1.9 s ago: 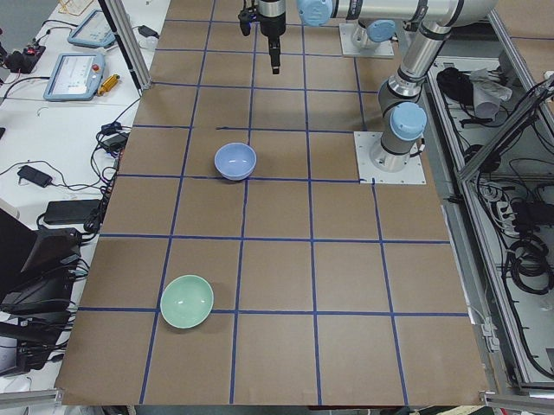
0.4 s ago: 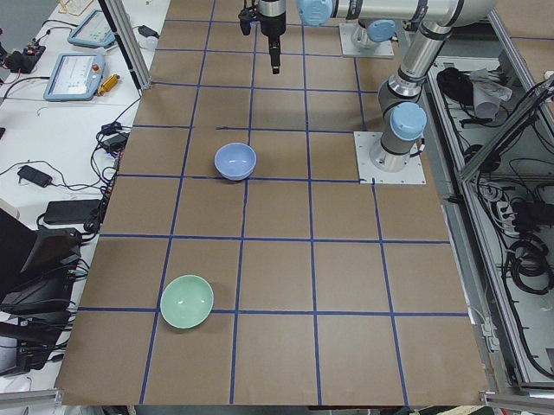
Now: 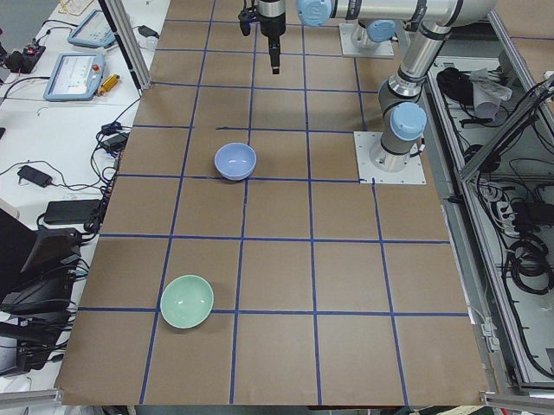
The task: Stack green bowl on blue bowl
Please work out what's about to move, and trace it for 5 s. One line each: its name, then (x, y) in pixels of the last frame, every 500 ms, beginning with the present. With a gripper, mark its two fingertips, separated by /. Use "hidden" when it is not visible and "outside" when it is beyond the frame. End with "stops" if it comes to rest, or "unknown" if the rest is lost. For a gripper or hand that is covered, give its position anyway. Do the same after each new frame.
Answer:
robot's left gripper: (276, 74)/(275, 58) (270, 82)/(273, 64) (256, 112)/(265, 93) (241, 151)/(257, 131) (227, 200)/(247, 180) (221, 243)/(245, 223) (206, 270)/(233, 254) (199, 285)/(227, 273) (197, 293)/(225, 283) (195, 298)/(223, 287) (195, 301)/(222, 291)

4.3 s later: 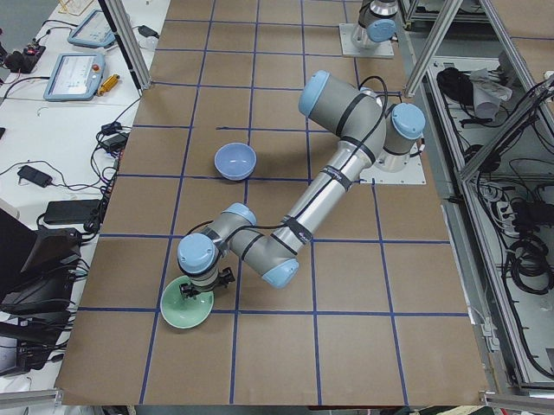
green bowl: (187, 302) (185, 303) (183, 304) (181, 305) (181, 305) (179, 296) (174, 267) (175, 233) (188, 188) (202, 158) (215, 152)
robot's left gripper: (196, 295)/(224, 285) (195, 300)/(222, 290) (196, 301)/(218, 293) (206, 298)/(207, 298) (206, 298)/(208, 297) (206, 296)/(207, 296) (202, 275)/(204, 274) (197, 223)/(199, 222) (205, 174)/(207, 173) (221, 141)/(222, 140) (235, 137)/(236, 136)

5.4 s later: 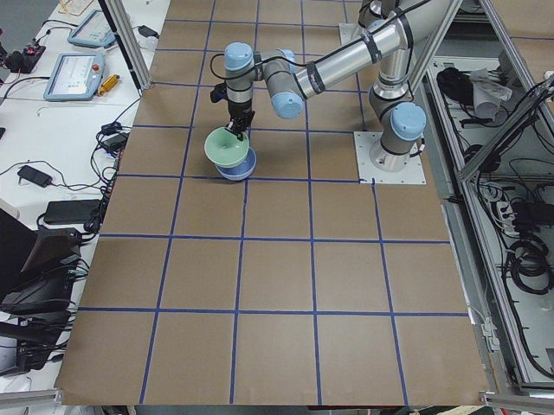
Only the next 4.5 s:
green bowl: (227, 147) (230, 151) (232, 154) (235, 158) stops
robot's left gripper: (241, 140)/(242, 139) (244, 144)/(245, 143) (245, 146)/(248, 143) (240, 146)/(252, 135) (239, 124)/(247, 108) (241, 94)/(244, 77) (251, 69)/(252, 53) (255, 69)/(256, 52) stops

